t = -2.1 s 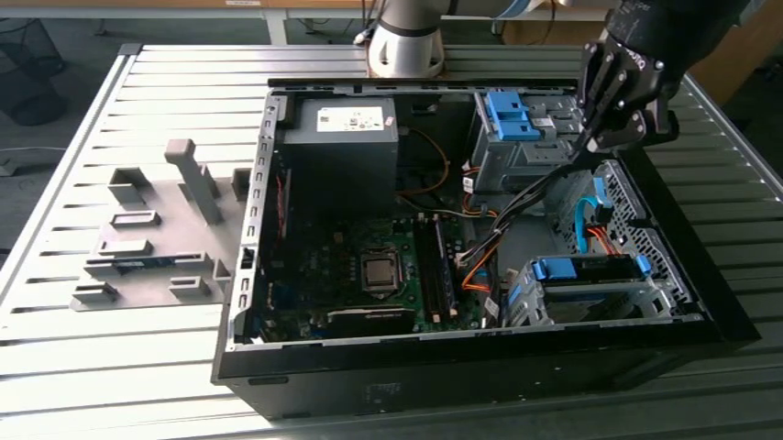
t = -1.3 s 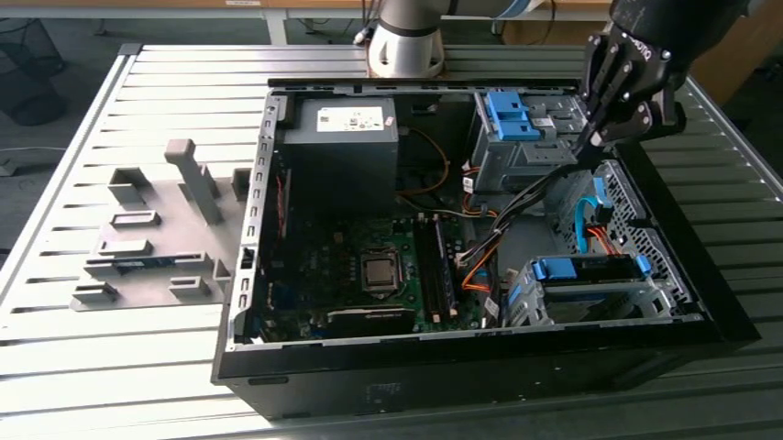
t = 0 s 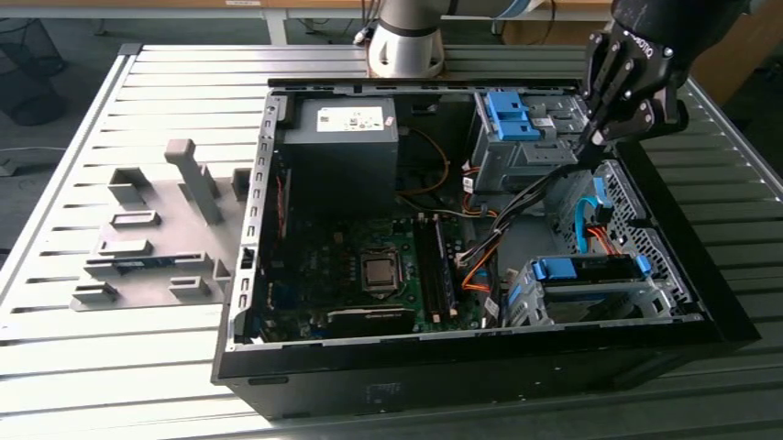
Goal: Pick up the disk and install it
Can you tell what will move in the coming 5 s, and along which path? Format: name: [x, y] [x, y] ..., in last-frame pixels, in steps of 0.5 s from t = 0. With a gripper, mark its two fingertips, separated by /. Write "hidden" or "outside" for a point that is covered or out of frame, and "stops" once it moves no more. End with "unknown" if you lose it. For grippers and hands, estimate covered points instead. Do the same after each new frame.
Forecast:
gripper: [585, 155]/[585, 156] [589, 162]/[590, 162] [594, 168]/[594, 168] [597, 173]/[597, 173] [602, 179]/[602, 179] [602, 179]/[602, 179] [602, 179]/[602, 179] [602, 179]/[602, 179] [604, 180]/[605, 180] [606, 184]/[607, 184] [604, 186]/[605, 187]

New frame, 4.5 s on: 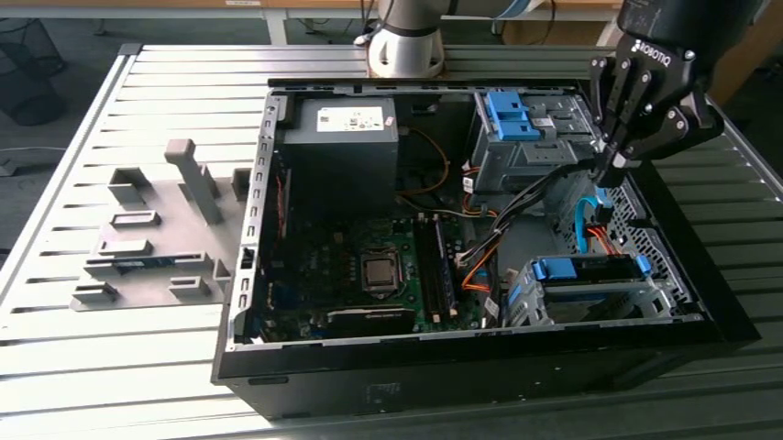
gripper: [606, 184]/[607, 184] [604, 186]/[605, 187] [605, 187]/[605, 187] [606, 191]/[607, 192] [604, 196]/[608, 201] [603, 196]/[611, 206] [602, 198]/[610, 208] [602, 199]/[610, 209] [601, 201]/[609, 211] [599, 203]/[607, 213] [599, 208]/[607, 218]

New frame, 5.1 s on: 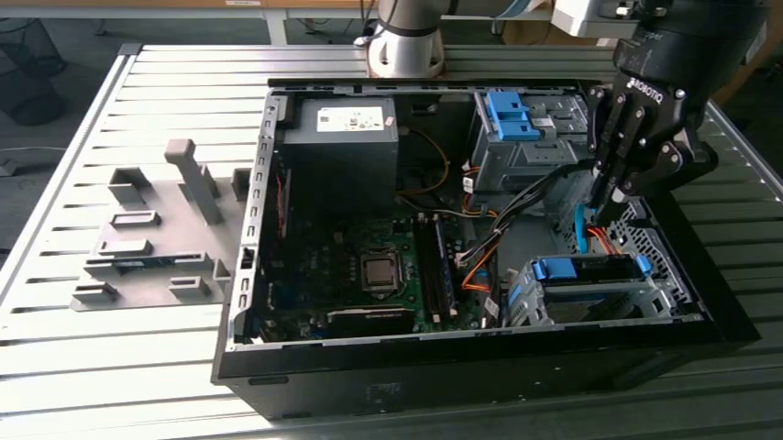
gripper: [599, 209]/[607, 219] [601, 212]/[605, 217] [601, 213]/[604, 217] [601, 213]/[604, 217] [601, 213]/[604, 217] [601, 213]/[604, 217] [596, 208]/[599, 212] [592, 204]/[595, 208] [596, 217]/[599, 222] [595, 222]/[597, 227] [595, 228]/[598, 233]

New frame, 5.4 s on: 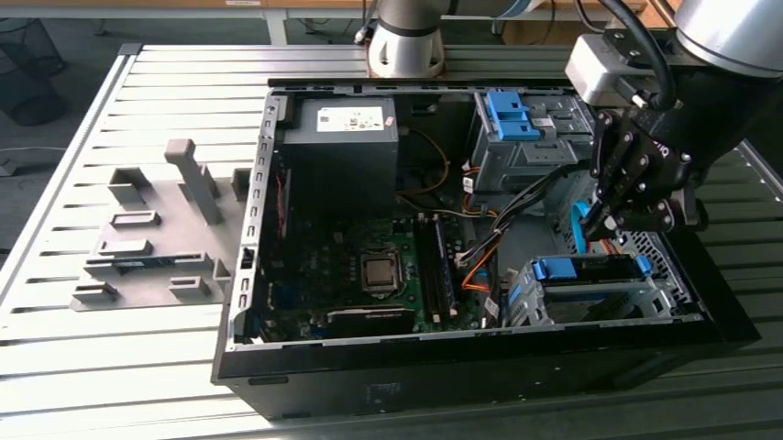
gripper: [595, 228]/[598, 234] [595, 228]/[598, 234] [595, 228]/[598, 234] [593, 225]/[595, 230] [594, 230]/[596, 235] [594, 233]/[597, 239] [594, 234]/[597, 240] [594, 234]/[597, 240] [597, 239]/[599, 245] [599, 245]/[602, 251] [598, 247]/[601, 253]

